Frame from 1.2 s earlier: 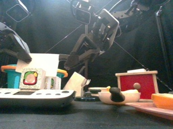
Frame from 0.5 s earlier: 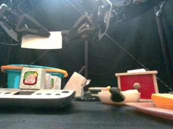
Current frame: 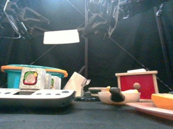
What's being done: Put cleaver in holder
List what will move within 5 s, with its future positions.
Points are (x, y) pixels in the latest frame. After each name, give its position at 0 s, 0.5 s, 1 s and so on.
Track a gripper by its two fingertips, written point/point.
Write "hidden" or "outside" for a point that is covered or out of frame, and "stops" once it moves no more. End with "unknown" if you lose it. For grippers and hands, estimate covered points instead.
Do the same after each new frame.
toy cleaver with dark handle: (65, 36) (72, 43) (79, 50) (87, 57) (89, 63) (89, 64) (90, 65) (89, 66) (88, 68) (87, 68) (83, 70)
left gripper: (50, 23)/(50, 32) (47, 26)/(48, 34) (45, 29)/(47, 37) (43, 32)/(46, 39) (43, 33)/(45, 41) (43, 35)/(45, 42) (43, 36)/(45, 43) (43, 36)/(45, 43) (43, 37)/(45, 44) stops
right gripper: (83, 36)/(82, 34) (87, 41)/(86, 39) (92, 47)/(90, 45) (96, 52)/(94, 50) (97, 57)/(95, 56) (97, 58)/(95, 57) (98, 59)/(96, 57) (97, 61)/(95, 59) (97, 62)/(95, 61) (95, 62)/(93, 60) (91, 63)/(89, 61)

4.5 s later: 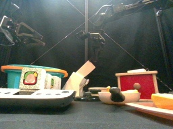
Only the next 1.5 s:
toy cleaver with dark handle: (87, 68) (83, 70) (80, 71) (78, 72)
right gripper: (95, 62)/(93, 60) (91, 63)/(89, 61) (88, 63)/(86, 62) (86, 64)/(84, 62)

